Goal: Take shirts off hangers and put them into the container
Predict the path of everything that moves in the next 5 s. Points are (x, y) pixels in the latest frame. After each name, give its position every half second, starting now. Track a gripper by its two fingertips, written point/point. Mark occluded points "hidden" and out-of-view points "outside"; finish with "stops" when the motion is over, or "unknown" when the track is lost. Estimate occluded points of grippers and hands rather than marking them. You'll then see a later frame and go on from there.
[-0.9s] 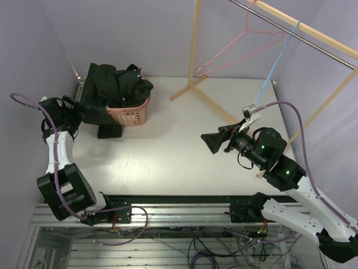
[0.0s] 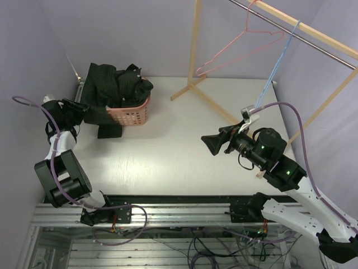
dark pinstriped shirt: (113, 94) (113, 94) (104, 91) (94, 88) (103, 93) (113, 97) (118, 100) (117, 100) (116, 103) stops
pink laundry basket: (120, 103) (120, 103) (117, 104) (114, 105) (116, 108) (117, 111) stops
robot's left gripper: (85, 112)/(88, 106) (86, 106)/(86, 106) (85, 99)/(85, 99) (93, 63)/(93, 63) (100, 83)/(100, 83) (107, 57)/(107, 57) (126, 115)/(126, 115) (129, 119)/(130, 118) (113, 101)/(131, 99) (105, 106)/(119, 103) (116, 127)/(116, 127)
robot's right gripper: (202, 136)/(219, 128) (204, 137)/(220, 129) (204, 137)/(221, 129) (203, 137)/(219, 129) (203, 136)/(220, 129) (202, 136)/(219, 129) (202, 136)/(219, 128) (203, 132)/(221, 125) (205, 131)/(224, 125) (209, 130)/(228, 125) (207, 134)/(227, 129)

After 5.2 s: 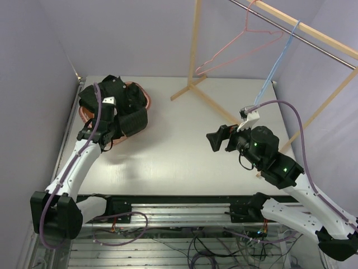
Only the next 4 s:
dark pinstriped shirt: (116, 104) (114, 99) (112, 96) stops
pink laundry basket: (115, 112) (112, 107) (110, 105) stops
robot's left gripper: (119, 132)/(119, 132) (117, 129)/(117, 129) (109, 121)/(110, 120) (106, 133)/(108, 133) (109, 143)/(109, 143) (110, 145)/(111, 145) (104, 147)/(122, 148) stops
robot's right gripper: (208, 134)/(227, 129) (210, 135)/(230, 131) (214, 142)/(235, 138) (219, 142)/(240, 140) (223, 142)/(244, 140) (230, 142)/(251, 143) (241, 143)/(260, 150) (234, 145)/(255, 150) (233, 132)/(252, 143)

